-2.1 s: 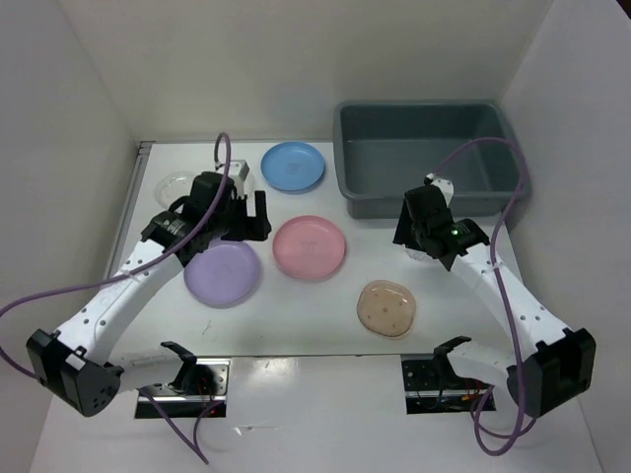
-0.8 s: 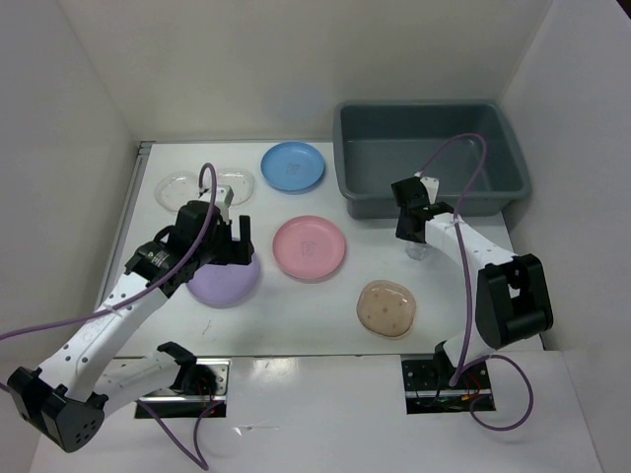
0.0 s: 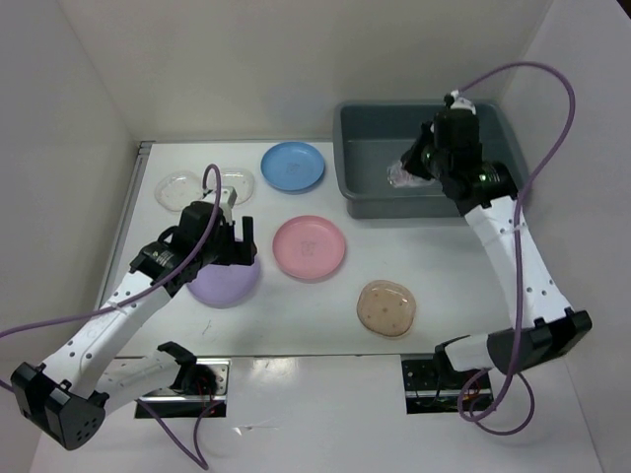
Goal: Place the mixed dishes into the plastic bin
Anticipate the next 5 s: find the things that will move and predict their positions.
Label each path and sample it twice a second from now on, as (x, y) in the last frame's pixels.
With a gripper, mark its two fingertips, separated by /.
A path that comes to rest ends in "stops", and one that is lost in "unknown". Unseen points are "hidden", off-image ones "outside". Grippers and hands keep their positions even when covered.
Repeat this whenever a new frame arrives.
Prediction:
clear plastic cup: (404, 172) (375, 178) (360, 177) stops
pink plate: (309, 247) (309, 247) (309, 247) (309, 247) (309, 247) (309, 247) (307, 248) (307, 249) (341, 201) (401, 130) (425, 153)
robot's right gripper: (404, 159)/(404, 159) (371, 165)/(371, 165) (362, 167)/(364, 167) (347, 164)/(358, 166) (333, 237)/(344, 237) (335, 258)/(345, 262) (336, 262)/(341, 264) (338, 263)/(338, 263) (355, 234)/(355, 234) (434, 151)/(434, 151) (451, 169)/(451, 169)

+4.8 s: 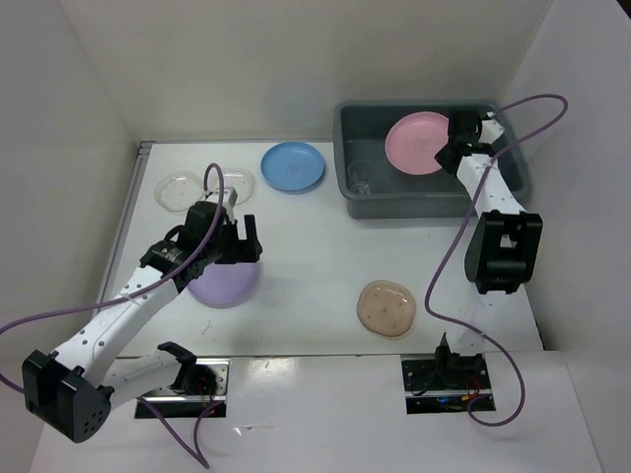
pink plate: (420, 143) (431, 164) (436, 167) stops
blue plate: (293, 166) (293, 166) (293, 166) (293, 166) (293, 166) (293, 166) (298, 161) (307, 152) (306, 154) (290, 142) (379, 98)
robot's left gripper: (228, 249)/(260, 248) (223, 250)/(256, 249) (223, 249)/(256, 248) (224, 248)/(257, 246) (226, 253)/(259, 250) (226, 261)/(258, 256) stops
robot's right gripper: (448, 163)/(448, 163) (455, 183)/(455, 183) (451, 141)/(466, 154) (310, 170)/(334, 169) (289, 215)/(309, 197) (272, 205)/(288, 185) (284, 189)/(299, 174) (300, 179)/(301, 178) (280, 190)/(280, 190) (259, 160)/(259, 160) (348, 107)/(348, 107)

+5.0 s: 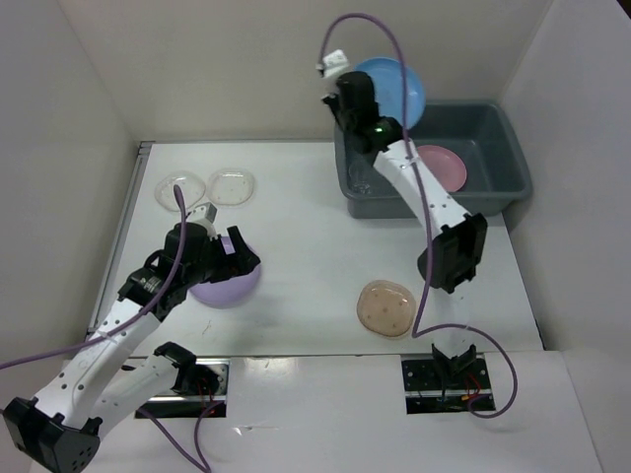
blue plate: (387, 95) (454, 131) (433, 161) (434, 166) stops
robot's left gripper: (229, 266)/(258, 259) (228, 264)/(258, 256) (228, 264)/(257, 255) (228, 265)/(257, 256) (220, 262)/(251, 251) (213, 268)/(242, 251) (209, 267)/(237, 249) stops
robot's right gripper: (348, 107)/(348, 107) (418, 129)/(418, 129) (403, 152)/(403, 152) (401, 151)/(413, 151) (390, 109)/(412, 109) (336, 208)/(355, 203) (292, 255)/(308, 250) (272, 254)/(288, 250) (257, 260)/(272, 256) (248, 265)/(257, 262) (255, 268)/(255, 268)

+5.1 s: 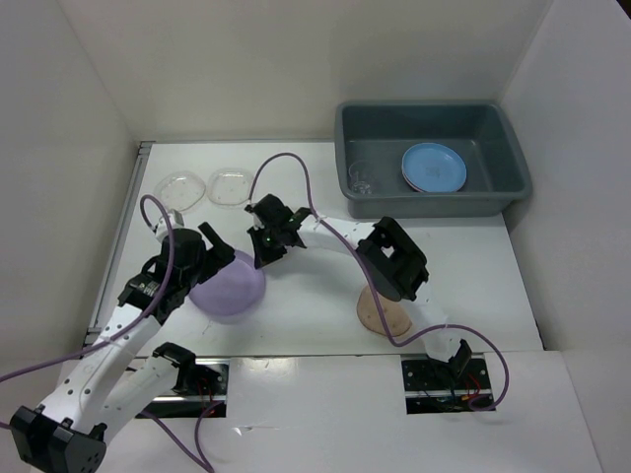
purple plate: (227, 282) (256, 223) (385, 129) (449, 146) (437, 165) stops
robot's left gripper: (204, 267)/(231, 248) (196, 267)/(223, 248) (200, 270)/(226, 251) (201, 271)/(227, 252) (202, 271)/(229, 253) (209, 264)/(235, 245) (212, 262)/(238, 244) (213, 263)/(238, 245) (240, 269)/(266, 258) (280, 278)/(301, 273) (327, 288)/(336, 287)
robot's right gripper: (257, 267)/(257, 267) (284, 203)/(284, 203) (427, 131)/(427, 131) (482, 156)/(482, 156) (460, 161)/(471, 164) (416, 126)/(443, 132) (395, 214)/(421, 215) (396, 245)/(420, 248) (382, 260)/(398, 262) (378, 213)/(395, 217) (382, 203)/(400, 208)

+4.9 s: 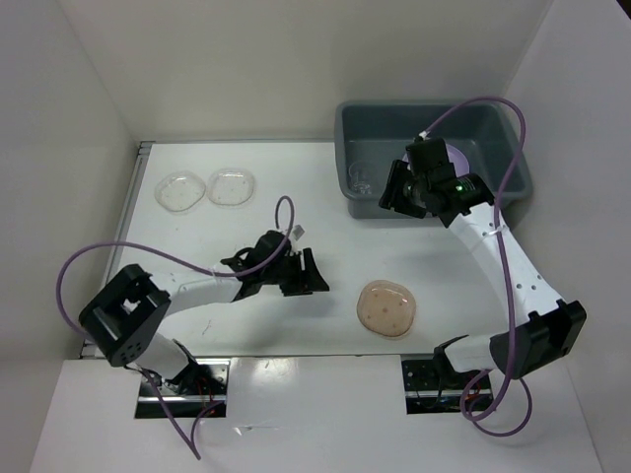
translucent brown dish: (386, 308) (386, 308) (393, 309) (394, 309) (396, 309) (394, 305) (360, 279) (323, 258) (313, 263) stops
robot's left gripper: (313, 291)/(328, 288) (346, 299)/(353, 298) (358, 302)/(365, 300) (362, 300)/(369, 299) (369, 301)/(373, 301) (372, 303)/(372, 303) (331, 276)/(331, 276) (293, 261)/(293, 261) (288, 269)/(288, 269) stops
robot's right gripper: (382, 203)/(399, 208) (390, 200)/(409, 205) (394, 199)/(414, 204) (394, 202)/(414, 208) (395, 202)/(415, 208) (395, 203)/(415, 209) (389, 205)/(409, 211) (370, 223)/(387, 227) (360, 251)/(375, 253) (351, 264)/(365, 266) (342, 267)/(355, 269)

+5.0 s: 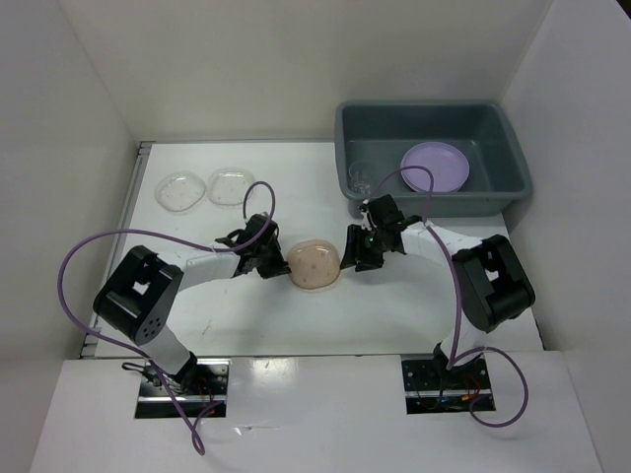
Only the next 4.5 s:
translucent brown dish: (314, 264) (314, 264) (315, 264) (325, 240) (373, 132) (435, 150) (430, 166) stops
robot's left gripper: (289, 270)/(289, 270) (289, 269)/(289, 269) (281, 268)/(306, 257) (244, 232)/(268, 215) (235, 241)/(259, 223) (231, 255)/(257, 237) (221, 255)/(245, 235) (210, 231)/(224, 215) (209, 223)/(219, 205) (217, 214)/(224, 196)
robot's right gripper: (341, 267)/(355, 269) (334, 269)/(343, 271) (338, 269)/(338, 269) (347, 255)/(347, 255) (405, 133)/(405, 133) (459, 157)/(459, 157) (446, 140)/(459, 148) (292, 196)/(303, 194) (302, 232)/(313, 230) (314, 233)/(325, 233)

